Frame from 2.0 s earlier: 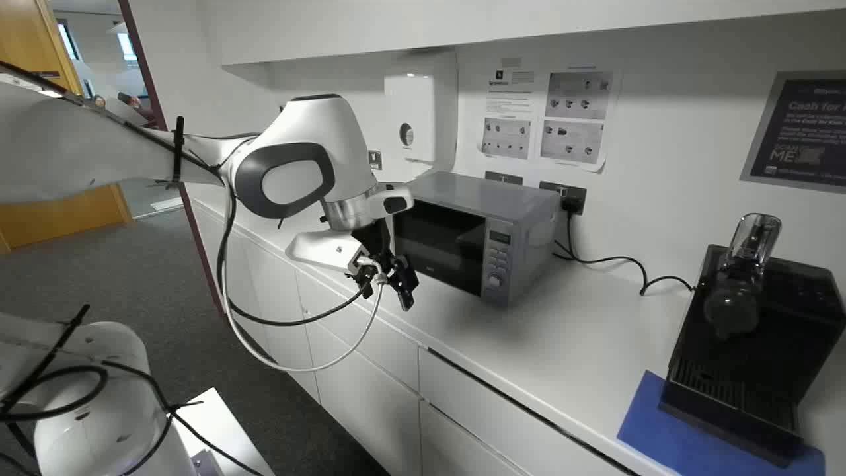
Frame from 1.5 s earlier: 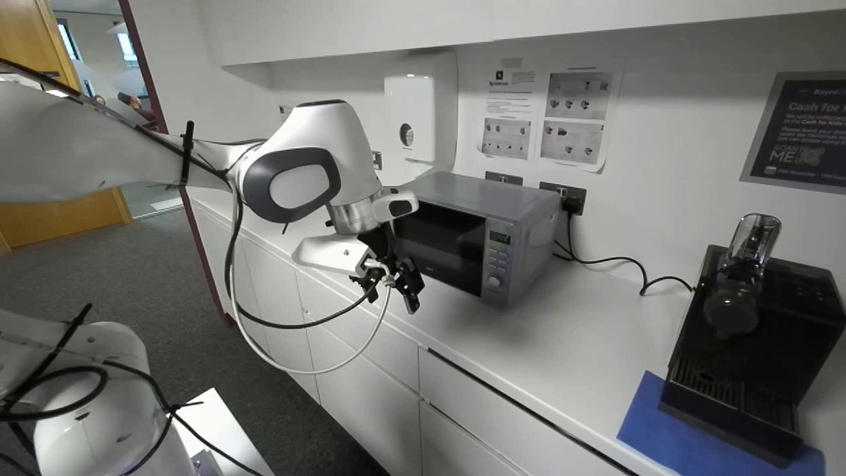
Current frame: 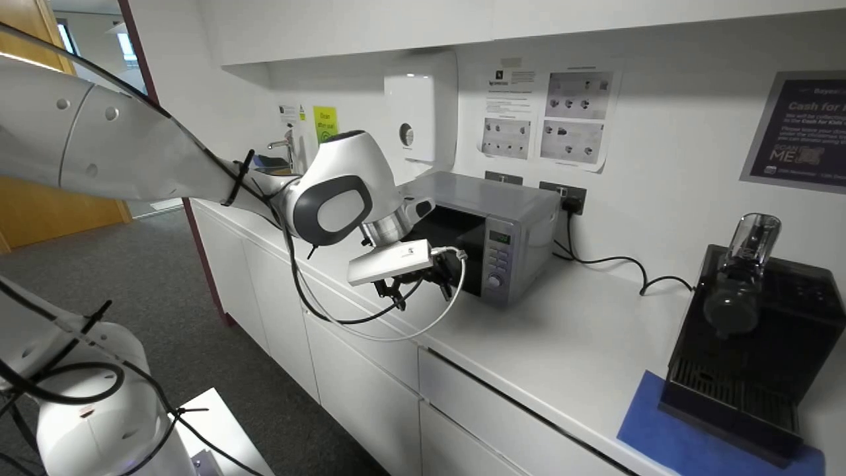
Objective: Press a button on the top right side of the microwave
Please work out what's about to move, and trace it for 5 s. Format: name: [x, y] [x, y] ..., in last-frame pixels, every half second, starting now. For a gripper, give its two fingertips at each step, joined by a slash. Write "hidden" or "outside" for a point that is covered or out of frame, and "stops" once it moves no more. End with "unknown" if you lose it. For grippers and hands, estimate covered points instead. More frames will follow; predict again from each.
gripper: [448, 297]/[407, 308] [447, 299]/[406, 309] [471, 294]/[435, 308] [462, 258]/[433, 276] [469, 265]/[445, 294] [480, 254]/[465, 292] [482, 240]/[468, 278] [482, 240]/[468, 278] [475, 242]/[466, 280] [484, 246]/[483, 263] [515, 247]/[515, 247]

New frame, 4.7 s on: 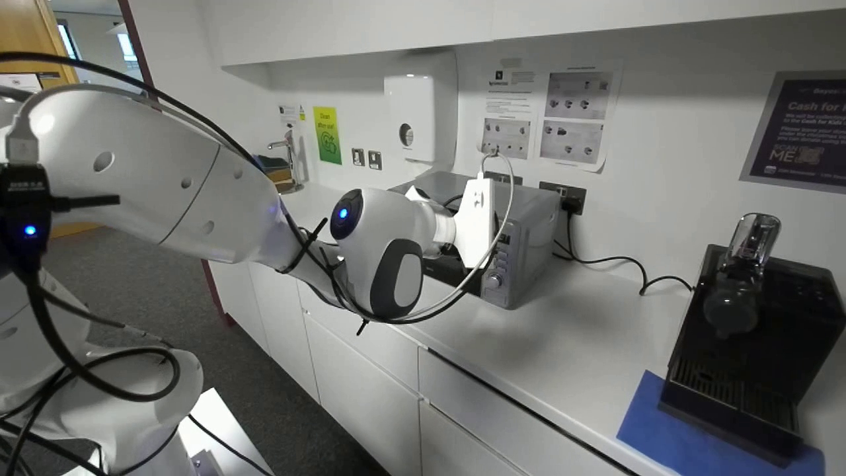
gripper: [495, 240]/[495, 248] [521, 254]/[521, 254] [514, 247]/[514, 247] [500, 243]/[500, 243] [495, 251]/[495, 251] [490, 252]/[490, 252] [491, 253]/[491, 253] [493, 254]/[493, 258] [495, 252]/[493, 275] [486, 241]/[483, 275] [452, 225]/[446, 259]

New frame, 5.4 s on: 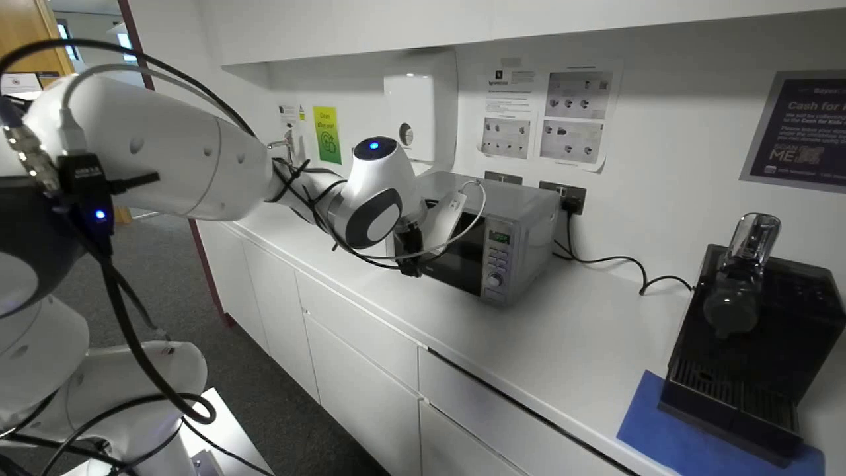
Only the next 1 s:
gripper: [433, 245]/[418, 275] [420, 263]/[400, 289] [420, 264]/[400, 290]

